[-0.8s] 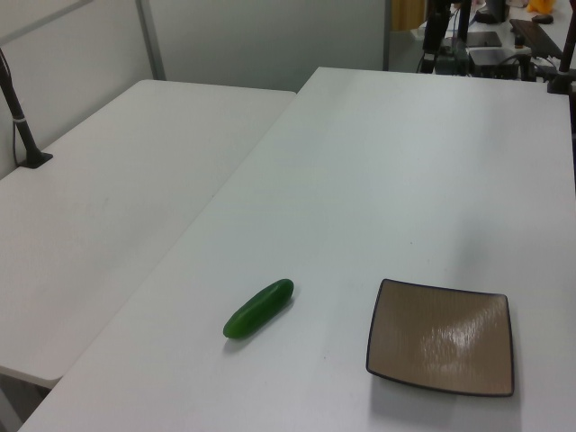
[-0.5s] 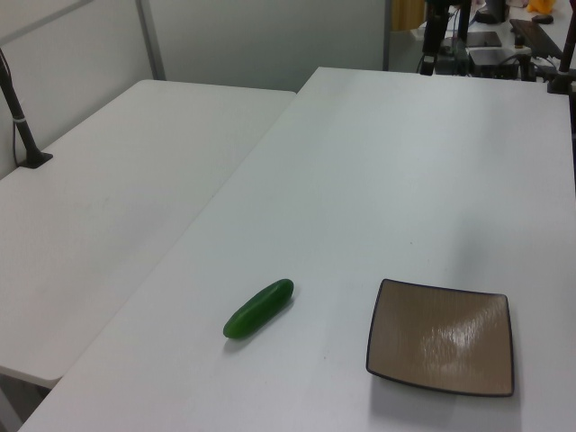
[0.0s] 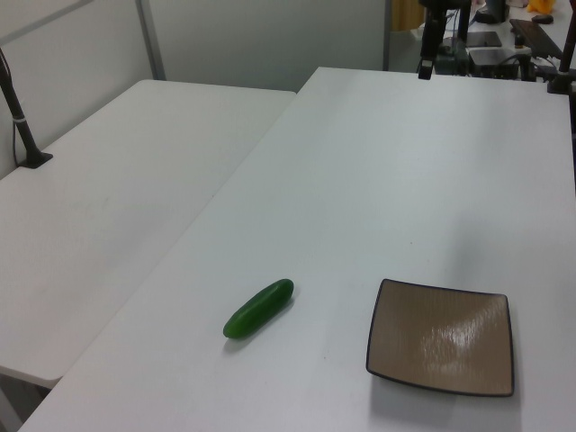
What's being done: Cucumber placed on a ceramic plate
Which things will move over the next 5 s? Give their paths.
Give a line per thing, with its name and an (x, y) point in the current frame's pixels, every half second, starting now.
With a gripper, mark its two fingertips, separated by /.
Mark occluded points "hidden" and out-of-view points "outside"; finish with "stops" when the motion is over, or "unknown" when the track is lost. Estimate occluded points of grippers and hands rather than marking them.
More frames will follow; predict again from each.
gripper: (431, 65)/(426, 80) (426, 72)/(425, 88) (397, 97)/(411, 115) (368, 137)/(388, 157) (328, 178)/(349, 203) (300, 226)/(320, 258) (278, 265)/(297, 299) (266, 281)/(283, 317) (263, 282)/(279, 314) (265, 288)/(277, 313) (266, 294)/(275, 311)

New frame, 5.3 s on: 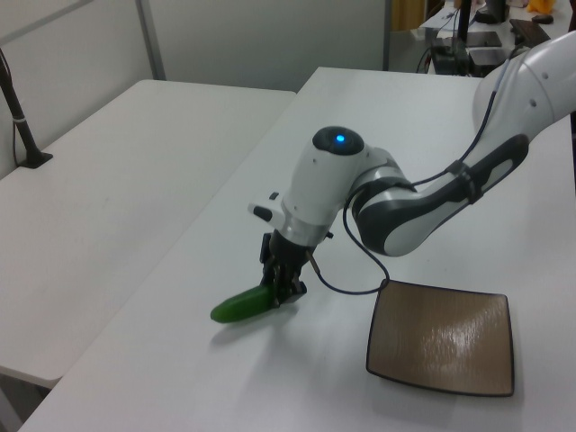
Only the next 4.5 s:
green cucumber: (254, 301) (288, 264) (372, 208) (436, 236) (454, 286) (448, 322) (444, 337) stops
gripper: (266, 290)/(274, 308) (296, 254)/(303, 273) (386, 195)/(394, 211) (463, 215)/(469, 230) (476, 281)/(478, 299) (465, 300)/(465, 326) (460, 266)/(458, 301) (459, 145)/(444, 170) (453, 79)/(427, 95) (445, 60)/(428, 76)

